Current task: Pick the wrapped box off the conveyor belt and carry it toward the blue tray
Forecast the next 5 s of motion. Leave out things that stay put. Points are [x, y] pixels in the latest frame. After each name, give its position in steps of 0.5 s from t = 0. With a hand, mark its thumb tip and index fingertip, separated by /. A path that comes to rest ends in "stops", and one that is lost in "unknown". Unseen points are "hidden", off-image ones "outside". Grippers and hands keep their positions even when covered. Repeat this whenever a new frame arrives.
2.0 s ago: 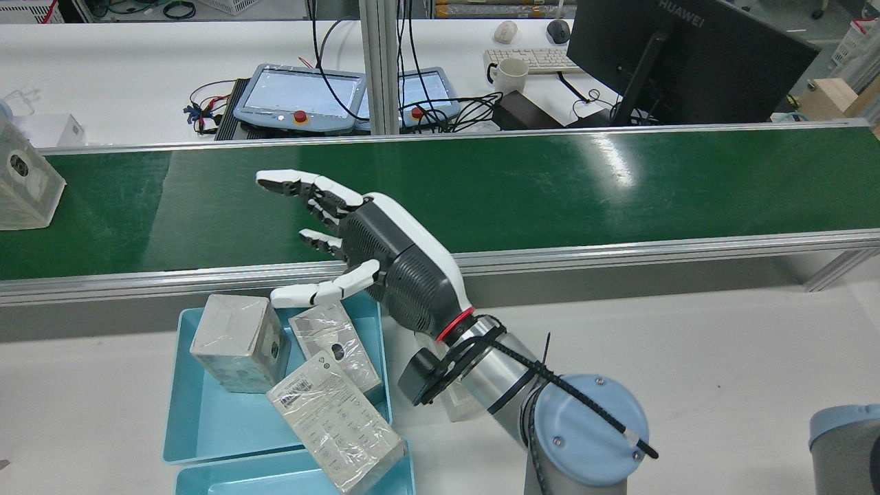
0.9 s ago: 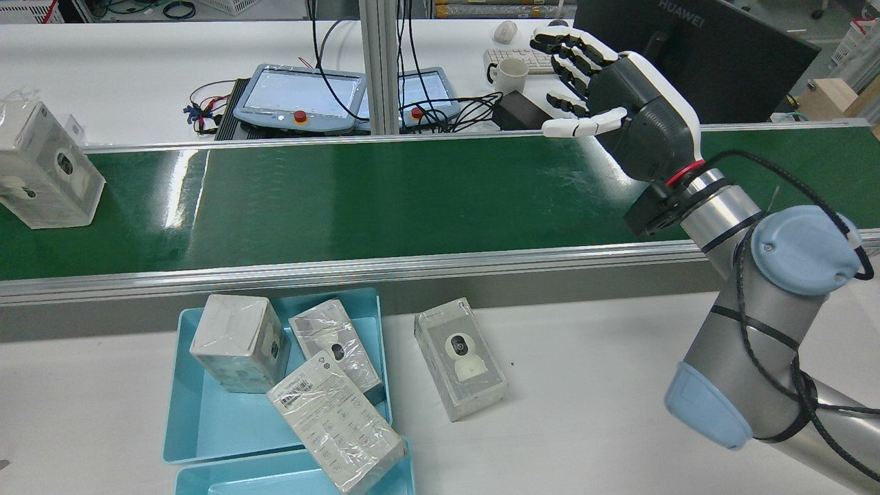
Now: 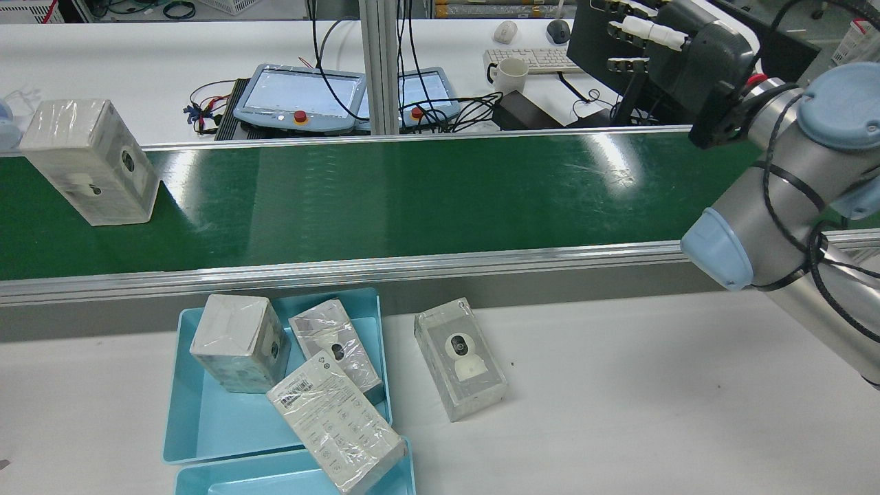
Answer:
plastic-wrapped white box: [89, 162] [120, 161] [147, 159] [167, 159] [198, 158] [233, 156] [259, 155] [287, 153] [315, 152] [336, 151] [356, 151]
five-fingered robot hand: [610, 25]/[594, 1] [602, 23]/[582, 1] [593, 27]/[566, 6] [582, 35]/[549, 12] [571, 30]/[540, 10] [566, 27]/[535, 6] [563, 31]/[533, 9] [547, 61]/[524, 36] [530, 95]/[514, 58] [523, 107]/[508, 47] [519, 121]/[505, 45]

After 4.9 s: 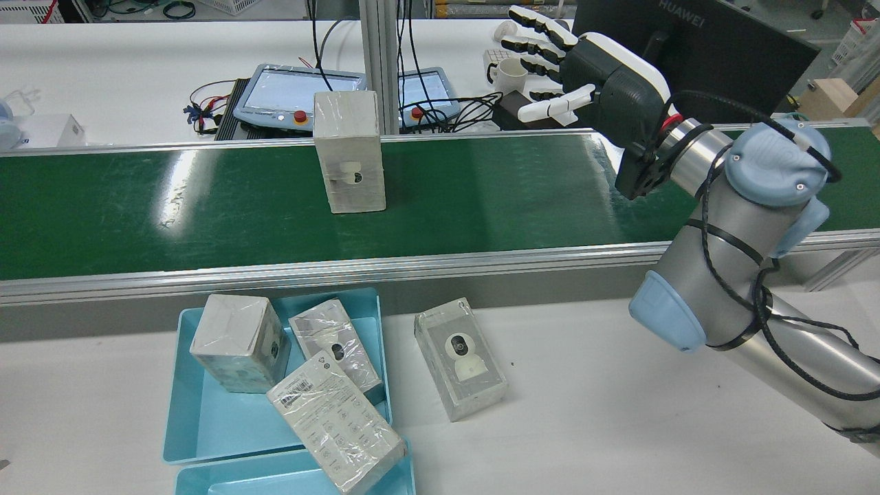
plastic-wrapped white box: [349, 151] [385, 150] [404, 148] [426, 148] [465, 147] [491, 146] [494, 154] [484, 162] [451, 182] [407, 224] [308, 355]
five-fingered robot hand: [518, 114]/[502, 41] [521, 150]/[520, 58] [518, 151]/[518, 63] [513, 153]/[515, 67] [502, 157]/[503, 78] [495, 161]/[494, 83] [489, 156]/[497, 94] [481, 140]/[487, 94] [454, 146]/[451, 101] [413, 192]/[403, 135] [314, 361]/[290, 263]

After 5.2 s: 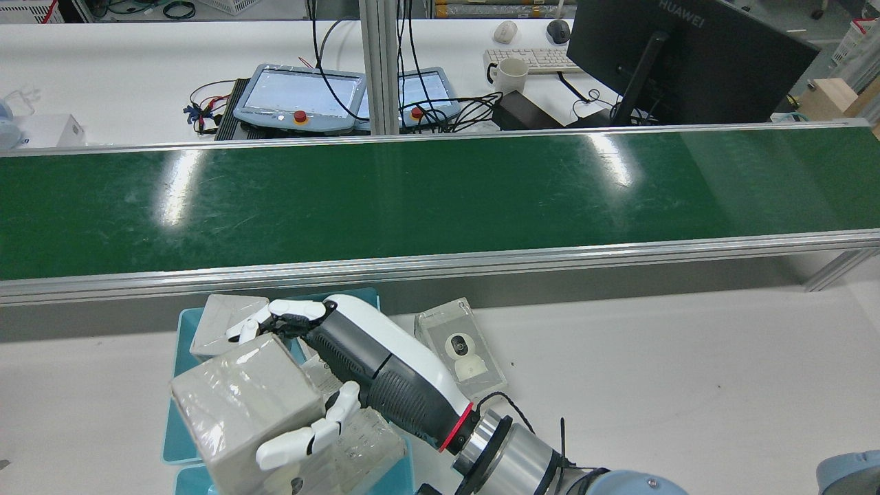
plastic-wrapped white box: [254, 429] [258, 453] [261, 477] [261, 491] [256, 491] [256, 491] [260, 492] hidden hidden hidden hidden
wrapped white box with teal print: hidden hidden hidden [1, 178] [3, 173] [10, 166] [29, 161] [52, 159] [64, 159] [88, 158] [119, 156]
wrapped white box with teal print: [241, 344] [241, 344] [241, 344] [241, 344] [241, 344] [241, 344] [241, 344] [241, 344] [241, 344] [241, 344] [177, 376]
metal reacher tongs: hidden hidden hidden hidden hidden [52, 480] [247, 492] hidden hidden hidden [62, 389]
five-fingered robot hand: [259, 458]/[228, 336] [268, 472]/[194, 355] [276, 486]/[161, 374] [284, 494]/[148, 378] [290, 494]/[166, 362] [334, 360]/[296, 214] [521, 159]/[524, 70] [567, 94]/[568, 40] [565, 88]/[563, 25] [560, 103]/[548, 14] [545, 120]/[556, 24]

